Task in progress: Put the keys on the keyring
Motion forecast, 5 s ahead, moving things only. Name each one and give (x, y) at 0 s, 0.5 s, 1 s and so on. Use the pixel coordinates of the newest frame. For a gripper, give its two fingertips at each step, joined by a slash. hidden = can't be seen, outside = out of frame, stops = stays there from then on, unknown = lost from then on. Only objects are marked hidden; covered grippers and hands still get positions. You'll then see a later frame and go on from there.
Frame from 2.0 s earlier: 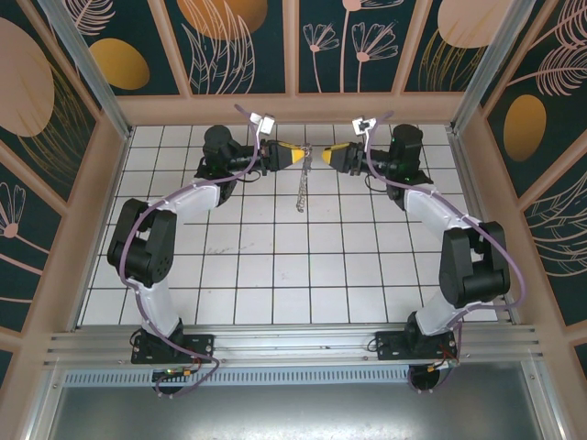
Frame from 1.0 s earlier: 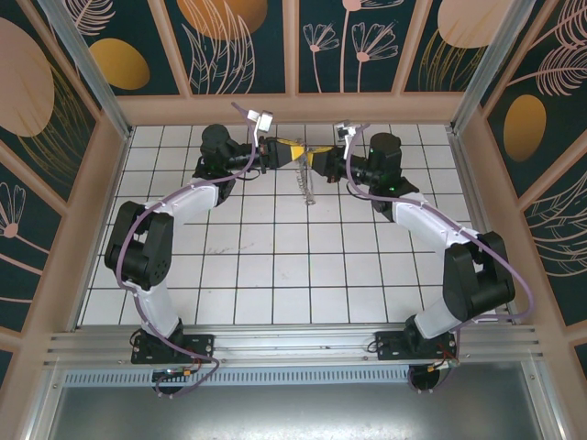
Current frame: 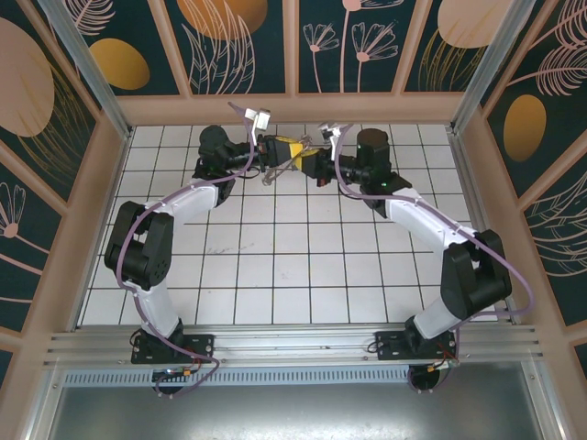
large metal keyring plate: (288, 162) (295, 168) (302, 173) (306, 176) (305, 175) (305, 174) (307, 175) (306, 178) (308, 177) (307, 177) (304, 182)
key with blue tag: (295, 164) (301, 165) (307, 167) (309, 167) (306, 165) (305, 164) (306, 162) (305, 165) (307, 162) (308, 163) (305, 169)
robot's right gripper: (296, 159)/(296, 159) (320, 174)/(325, 170) (332, 148)/(336, 146) (315, 147)/(317, 146) (310, 148)/(311, 147) (307, 148)/(308, 148) (313, 145)/(313, 145) (315, 144)/(316, 143) (310, 147)/(311, 147) (309, 146)/(309, 146) (310, 142)/(310, 142)

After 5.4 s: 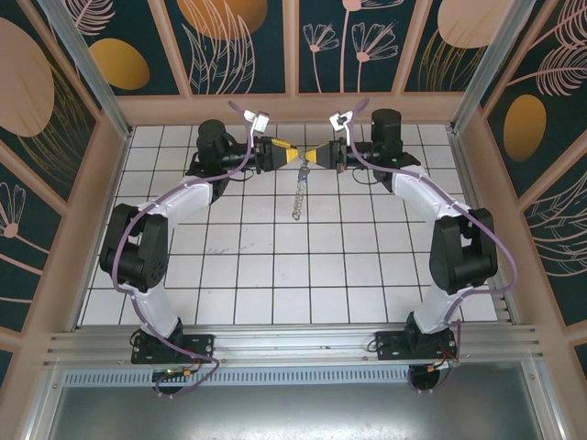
large metal keyring plate: (301, 186) (303, 184) (300, 184) (299, 182) (300, 184) (302, 184) (302, 183) (299, 181) (302, 176) stops
robot's right gripper: (307, 155)/(307, 155) (306, 154)/(306, 154) (306, 152)/(306, 152) (306, 151)/(306, 151) (306, 151)/(306, 151) (307, 150)/(307, 150) (310, 148)/(312, 145) (332, 159)/(336, 157) (314, 174)/(318, 169) (308, 171)/(313, 166) (303, 169)/(307, 164)

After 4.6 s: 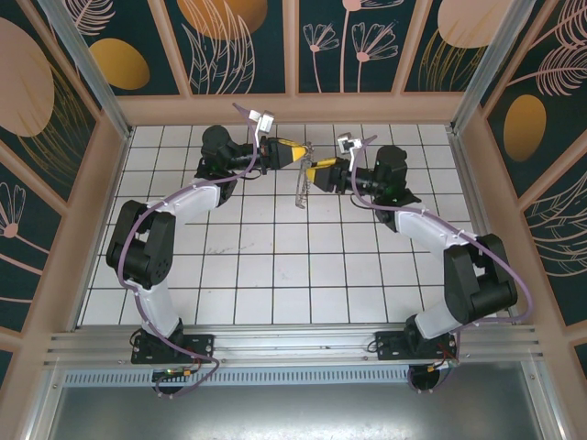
key with blue tag: (305, 169) (302, 167) (299, 166) (302, 166) (304, 166) (306, 167) (308, 164) (309, 162) (308, 161) (306, 159) (309, 157)
robot's right gripper: (307, 171)/(312, 166) (302, 169)/(306, 165) (302, 167)/(302, 167) (304, 166)/(304, 166) (308, 168)/(308, 168) (310, 165)/(310, 165) (313, 163)/(313, 163) (315, 156)/(315, 156) (316, 152)/(316, 152) (316, 152)/(316, 152) (320, 150)/(320, 150)

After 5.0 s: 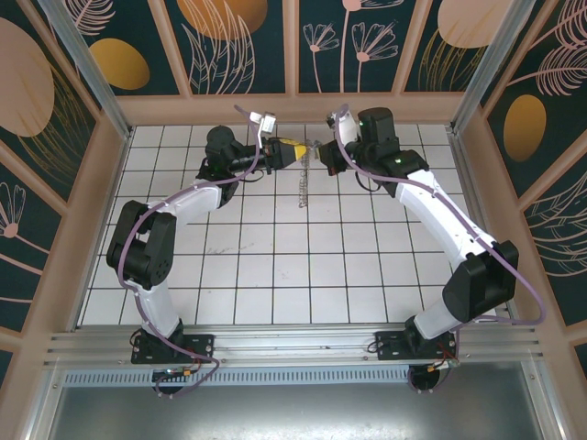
large metal keyring plate: (306, 174) (327, 155) (315, 149) (302, 155) (289, 169) (276, 182) (271, 190) (272, 194) stops
key with blue tag: (309, 157) hidden hidden hidden hidden (283, 213) (281, 218) (278, 227) stops
robot's left gripper: (303, 148)/(303, 149) (301, 145)/(303, 147) (270, 134)/(273, 136) (245, 125)/(262, 131) (235, 125)/(256, 131) (236, 132)/(256, 137) (237, 132)/(256, 137) (237, 132)/(257, 137) (238, 130)/(257, 135) (205, 141)/(235, 145) (162, 188)/(198, 184)
robot's right gripper: (320, 150)/(320, 150) (332, 136)/(332, 136) (320, 138)/(320, 138) (302, 124)/(302, 124) (286, 176)/(286, 176) (283, 197)/(284, 197) (281, 216)/(281, 216) (276, 229)/(283, 229) (288, 204)/(302, 205) (349, 162)/(379, 166) (404, 175)/(434, 187)

